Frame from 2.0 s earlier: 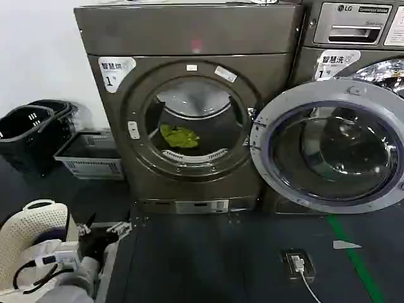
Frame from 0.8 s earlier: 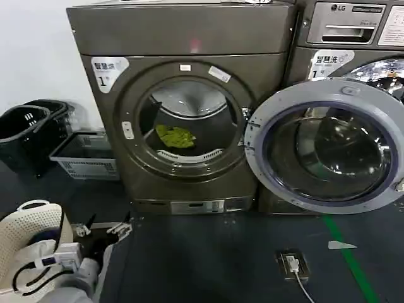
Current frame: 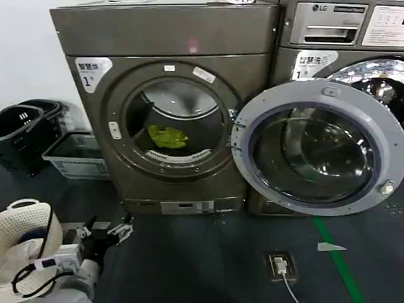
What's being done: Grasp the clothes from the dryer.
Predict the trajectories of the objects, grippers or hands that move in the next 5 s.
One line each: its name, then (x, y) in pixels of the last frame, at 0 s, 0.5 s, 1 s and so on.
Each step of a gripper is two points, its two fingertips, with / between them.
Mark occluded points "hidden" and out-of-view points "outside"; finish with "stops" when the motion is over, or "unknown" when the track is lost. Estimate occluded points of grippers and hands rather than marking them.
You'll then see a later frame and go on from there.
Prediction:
yellow-green cloth: (167, 137) (161, 137) (157, 138) (157, 139) (157, 140) (157, 141) (157, 145) (156, 149) (153, 154) (150, 160) (147, 167)

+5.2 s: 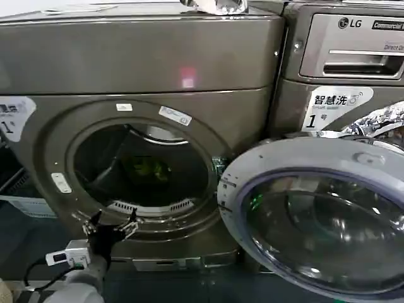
yellow-green cloth: (146, 170) (144, 179) (145, 187) (145, 193) stops
black robot gripper: (101, 210)/(135, 208) (101, 211)/(135, 209) (102, 211)/(136, 209) (102, 210)/(136, 208) (107, 192)/(138, 193) (123, 178)/(146, 184) (127, 180)/(149, 186) (127, 186)/(150, 190) (128, 191)/(150, 194) (129, 193)/(148, 195) (135, 192)/(142, 193)

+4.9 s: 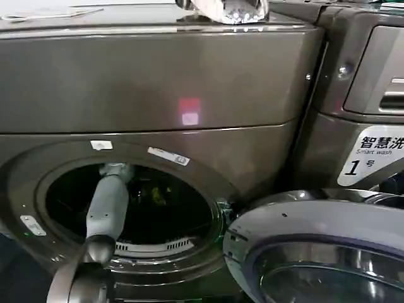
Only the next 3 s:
yellow-green cloth: (144, 192) (146, 191) (150, 180) hidden hidden hidden hidden
black robot gripper: (134, 193)/(142, 194) (138, 188)/(143, 189) (143, 174)/(148, 175) (140, 152)/(145, 153) (138, 148)/(143, 149) stops

